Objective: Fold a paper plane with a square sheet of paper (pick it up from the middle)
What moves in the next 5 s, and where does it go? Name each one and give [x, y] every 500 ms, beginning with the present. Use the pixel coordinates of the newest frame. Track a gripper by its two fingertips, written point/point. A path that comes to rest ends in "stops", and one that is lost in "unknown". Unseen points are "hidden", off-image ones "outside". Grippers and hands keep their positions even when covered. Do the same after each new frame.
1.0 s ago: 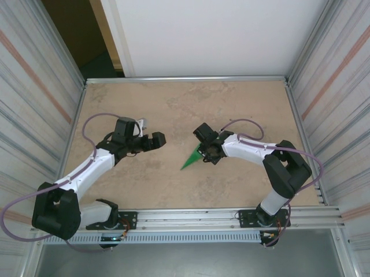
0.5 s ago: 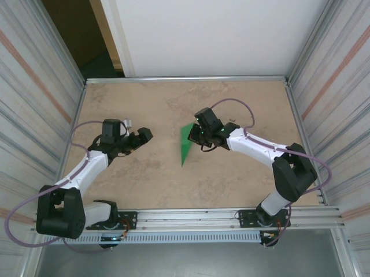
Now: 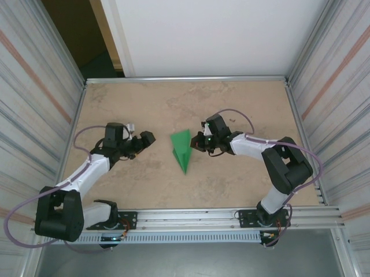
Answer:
green paper plane: [182, 148] [189, 151] [191, 151] [191, 151] [188, 152] [188, 152] [188, 152] [188, 152] [192, 147] [197, 138] [198, 129]
robot's left gripper: [144, 148]/[155, 139] [166, 156]/[175, 151] [179, 149]/[184, 147] [181, 148]/[181, 148] [179, 149]/[179, 149] [179, 149]/[179, 149] [179, 149]/[179, 149] [179, 150]/[179, 150] [171, 149]/[177, 146] [150, 147]/[160, 141] [147, 151]/[159, 144]
robot's right gripper: [190, 145]/[190, 145] [200, 147]/[200, 147] [200, 148]/[200, 148] [202, 147]/[202, 147] [203, 148]/[207, 150] [193, 152]/[203, 154] [184, 158]/[193, 158] [185, 159]/[192, 159] [191, 157]/[193, 157] [198, 141]/[198, 141] [199, 135]/[201, 135]

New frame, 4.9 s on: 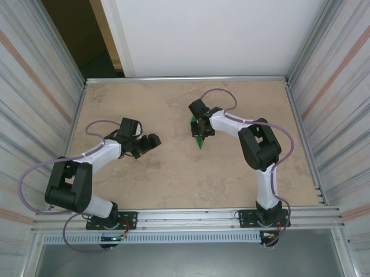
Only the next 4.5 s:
robot's left gripper: [147, 151]/[159, 144] [147, 151]/[159, 144] [147, 151]/[159, 144] [147, 151]/[159, 144] [147, 151]/[159, 144] [145, 143]/[157, 136] [111, 135]/[130, 126] [102, 139]/[123, 135] [108, 131]/[128, 131] [114, 127]/[134, 128]
robot's right gripper: [199, 133]/[200, 133] [198, 137]/[202, 137] [197, 137]/[202, 137] [195, 135]/[201, 134] [196, 134]/[202, 133] [197, 127]/[206, 126] [243, 117]/[264, 123] [270, 138]/[288, 149] [257, 130]/[276, 136] [252, 128]/[271, 133]

